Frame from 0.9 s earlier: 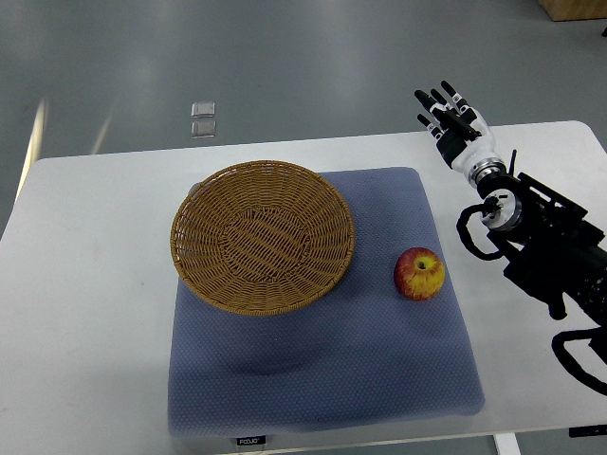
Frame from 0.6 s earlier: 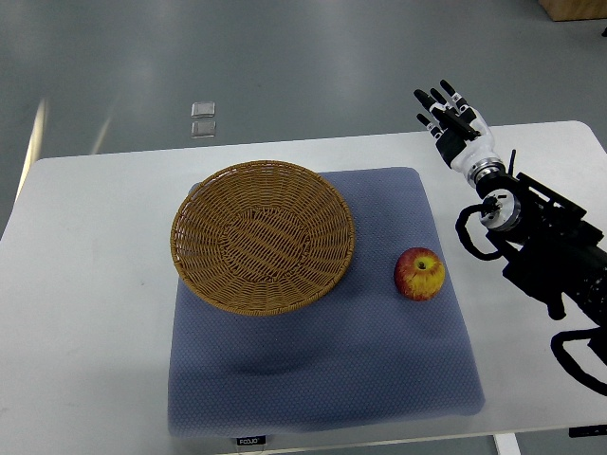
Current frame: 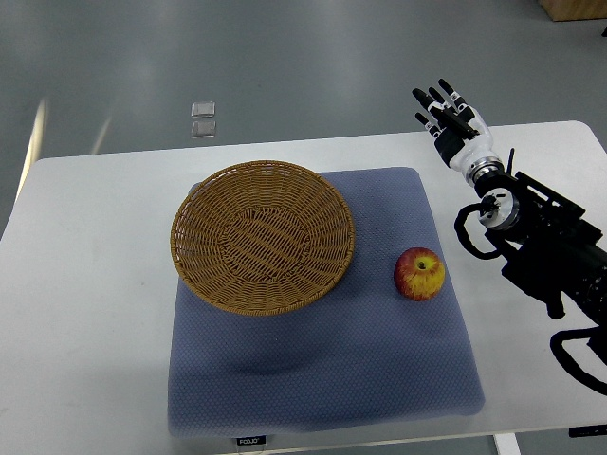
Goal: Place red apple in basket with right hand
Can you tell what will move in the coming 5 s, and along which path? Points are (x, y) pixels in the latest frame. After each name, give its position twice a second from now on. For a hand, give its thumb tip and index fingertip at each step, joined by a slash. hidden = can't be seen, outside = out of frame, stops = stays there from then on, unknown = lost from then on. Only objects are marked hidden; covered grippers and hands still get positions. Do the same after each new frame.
red apple: (419, 274) (419, 274) (419, 274) (419, 274) (419, 274) (421, 275) (423, 277) (422, 275) (397, 238) (352, 188) (300, 206)
black and white robot hand: (414, 92)/(441, 81) (420, 82)/(448, 69) (433, 128)/(415, 67) (445, 221)/(384, 168) (442, 278)/(371, 240) (441, 291)/(378, 261) (442, 295)/(390, 271) (438, 294)/(393, 272) (413, 257)/(368, 237) (369, 207)/(321, 190) (316, 224)/(269, 209)

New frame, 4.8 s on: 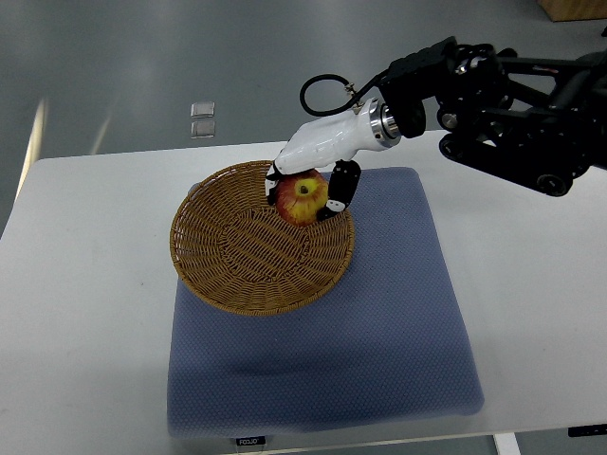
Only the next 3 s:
red apple: (303, 197) (296, 219) (291, 236) stops
black and white robot hand: (320, 216)/(271, 201) (311, 236)/(267, 220) (306, 244)/(262, 226) (313, 205)/(258, 175) (325, 168)/(280, 131) (342, 135)/(342, 98) (353, 115)/(380, 79)

